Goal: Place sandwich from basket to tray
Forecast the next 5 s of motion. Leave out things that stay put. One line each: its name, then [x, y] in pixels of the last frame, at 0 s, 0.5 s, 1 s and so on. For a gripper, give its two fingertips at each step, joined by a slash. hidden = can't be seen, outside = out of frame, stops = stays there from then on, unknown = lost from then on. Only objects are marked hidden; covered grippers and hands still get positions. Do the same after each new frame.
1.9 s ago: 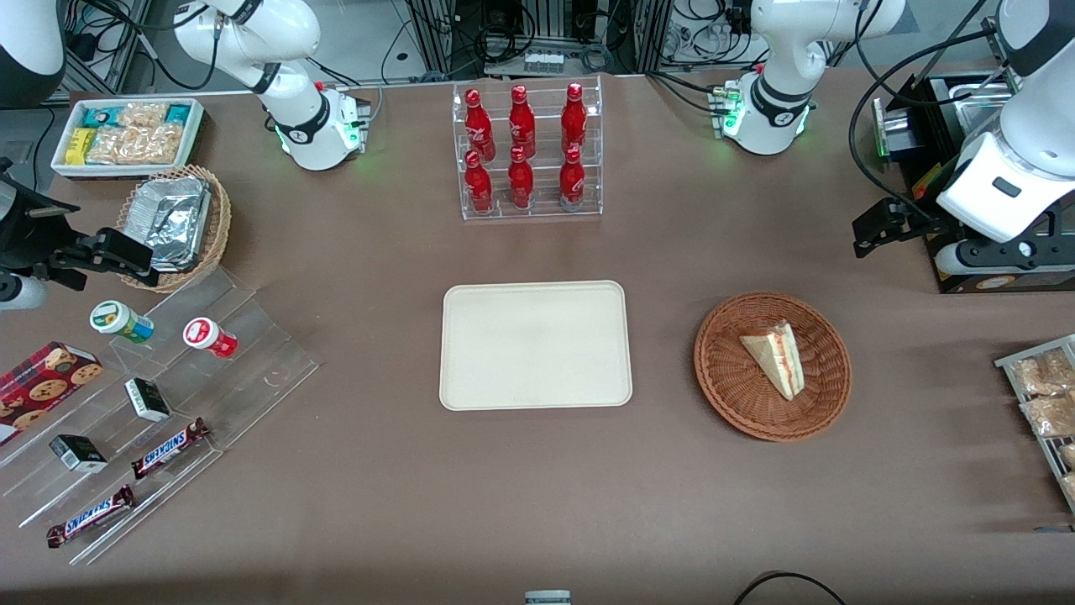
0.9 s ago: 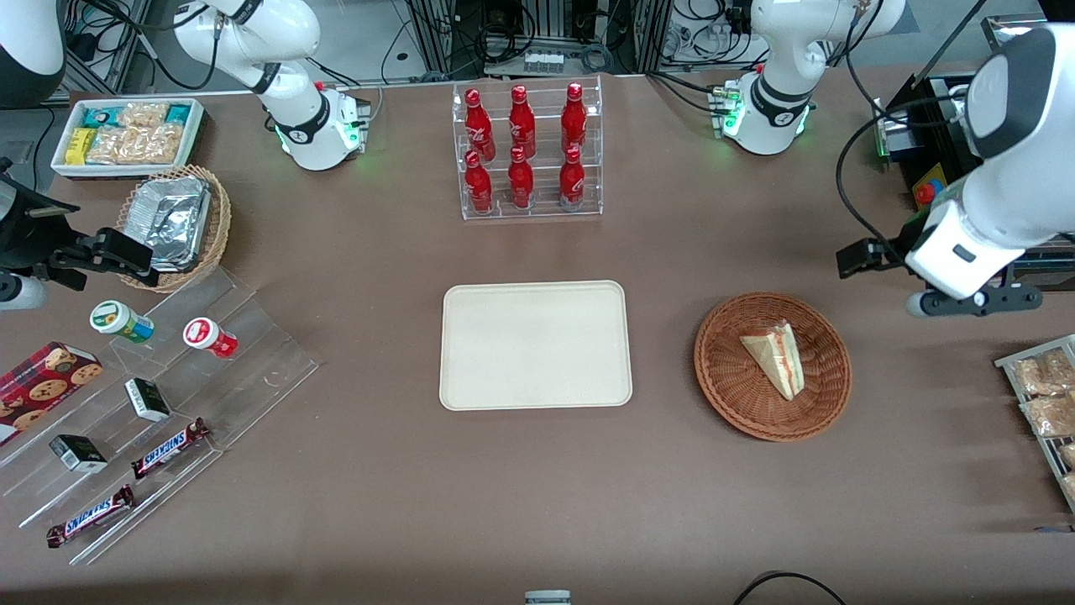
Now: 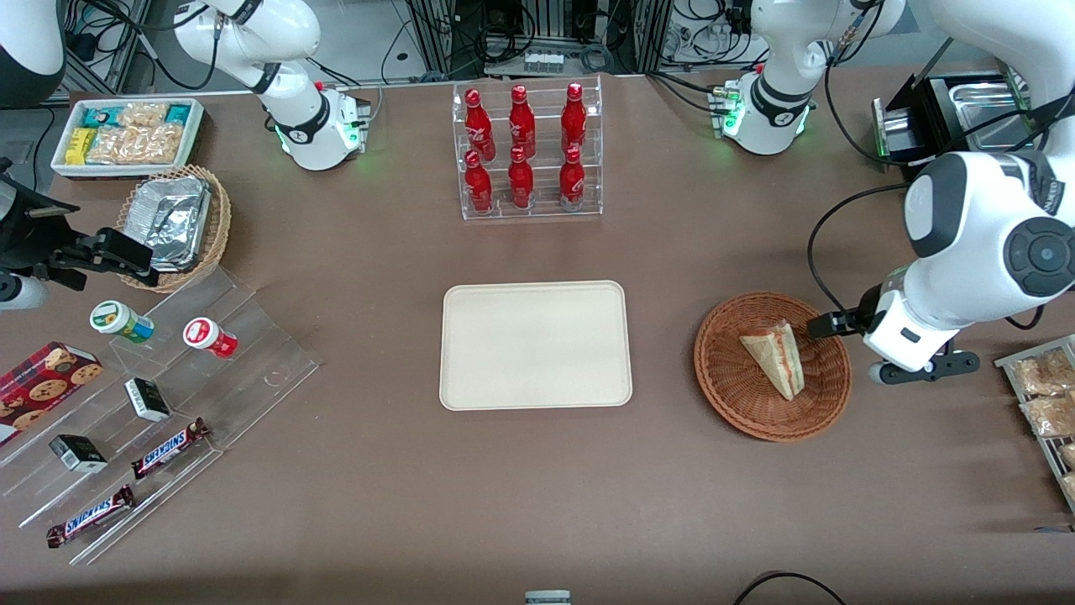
triangular sandwich: [776, 358] [776, 358] [776, 358] [776, 358] [776, 358] [776, 358] [776, 358] [784, 360] [764, 357] [731, 351] [677, 344]
gripper: [815, 333]/[869, 325] [804, 348]/[852, 330] [788, 350]/[832, 329] [773, 346]/[815, 326] [764, 350]/[805, 330] [762, 350]/[797, 332] [770, 344]/[782, 337] [782, 346]/[788, 342] [797, 341]/[805, 338] [739, 327]/[747, 327] [681, 311]/[690, 311]

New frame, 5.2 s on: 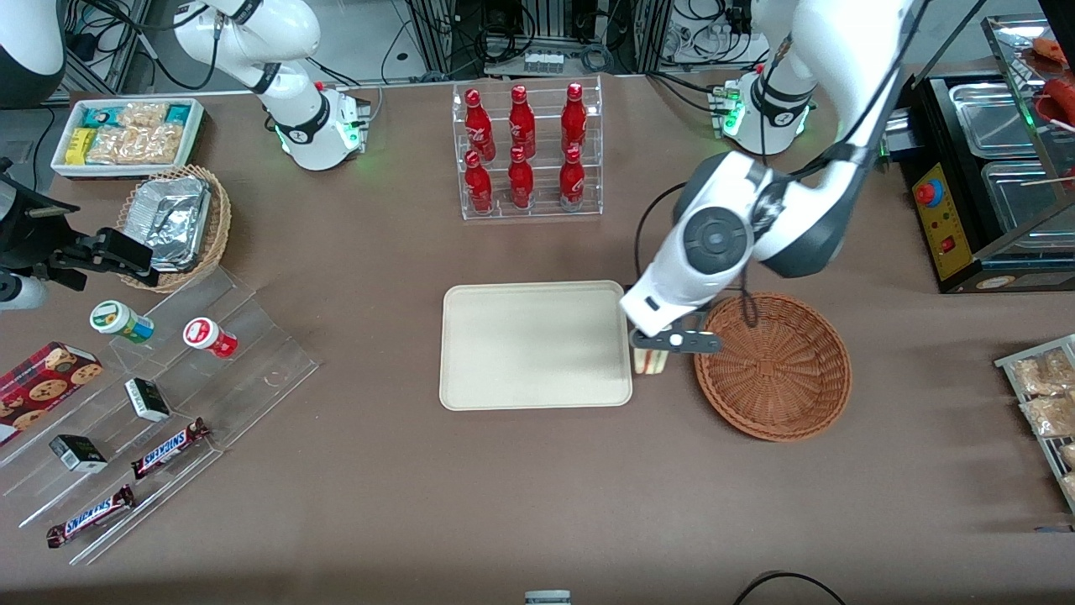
triangular sandwich: [652, 341] [614, 346] [596, 348] [586, 349] [575, 350] stops
gripper: [655, 309]/[663, 309] [611, 320]/[619, 320] [593, 327]/[600, 328] [578, 331]/[586, 331] [574, 330]/[588, 331] [559, 329]/[602, 331] [553, 336]/[598, 336] [559, 353]/[608, 352] [641, 389]/[696, 380] [737, 385]/[796, 377] [812, 359]/[873, 352]

